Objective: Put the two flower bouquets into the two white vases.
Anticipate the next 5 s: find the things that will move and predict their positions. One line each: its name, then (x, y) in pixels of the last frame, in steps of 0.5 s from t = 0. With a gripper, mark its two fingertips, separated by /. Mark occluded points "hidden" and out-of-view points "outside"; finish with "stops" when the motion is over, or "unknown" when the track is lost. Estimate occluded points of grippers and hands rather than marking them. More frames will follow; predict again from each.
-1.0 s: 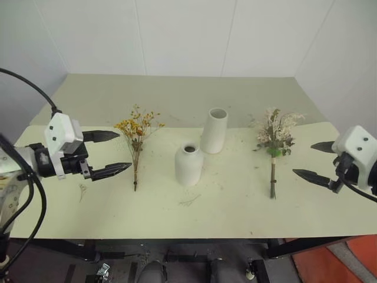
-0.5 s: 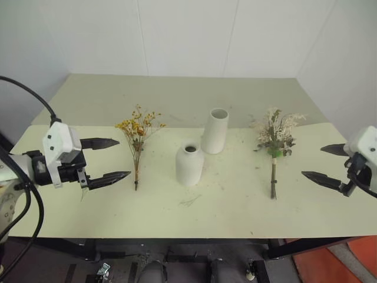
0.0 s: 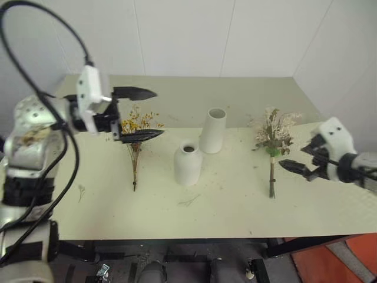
pink and cream flower bouquet: (274, 145) (274, 145) (278, 144) (279, 106) (274, 18) (249, 37) (233, 49) (225, 63) (213, 75) (216, 75) (220, 75)
left gripper: (158, 95)/(164, 131) (173, 108)/(174, 143) (161, 116)/(165, 149) (161, 117)/(165, 149) (130, 121)/(138, 151) (124, 124)/(134, 154) (124, 123)/(135, 153) (125, 124)/(136, 153) (128, 128)/(141, 153) (128, 147)/(150, 155) (133, 165)/(153, 170)
right gripper: (300, 149)/(278, 162) (283, 141)/(267, 160) (275, 153)/(269, 160) (278, 123)/(273, 128) (261, 34)/(256, 33) (234, 58)/(229, 57) (221, 72)/(216, 71) (227, 87)/(208, 89) (236, 100)/(217, 109) (260, 111)/(242, 135) (241, 135)/(232, 165)

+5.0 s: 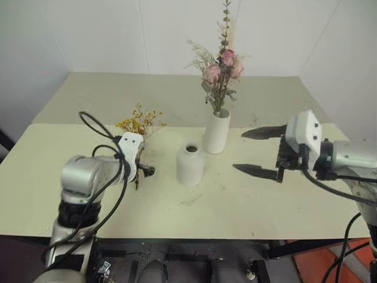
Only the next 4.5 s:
yellow flower bouquet: (138, 141) (138, 140) (128, 105) (141, 56) (172, 38) (191, 50) (201, 86) (211, 122) (200, 127) (199, 128)
left gripper: (133, 165)/(153, 170) (137, 163)/(143, 165) (123, 133)/(128, 135) (135, 100)/(140, 100) (182, 82)/(186, 83) (200, 86)/(205, 90) (198, 105)/(205, 113) (197, 124)/(205, 136) (161, 131)/(171, 149) (111, 112)/(127, 140)
right gripper: (241, 135)/(232, 165) (240, 141)/(232, 172) (243, 141)/(233, 171) (250, 144)/(239, 174) (255, 150)/(242, 180) (257, 153)/(243, 182) (257, 153)/(242, 183) (256, 154)/(242, 183) (259, 157)/(245, 186) (303, 149)/(288, 178)

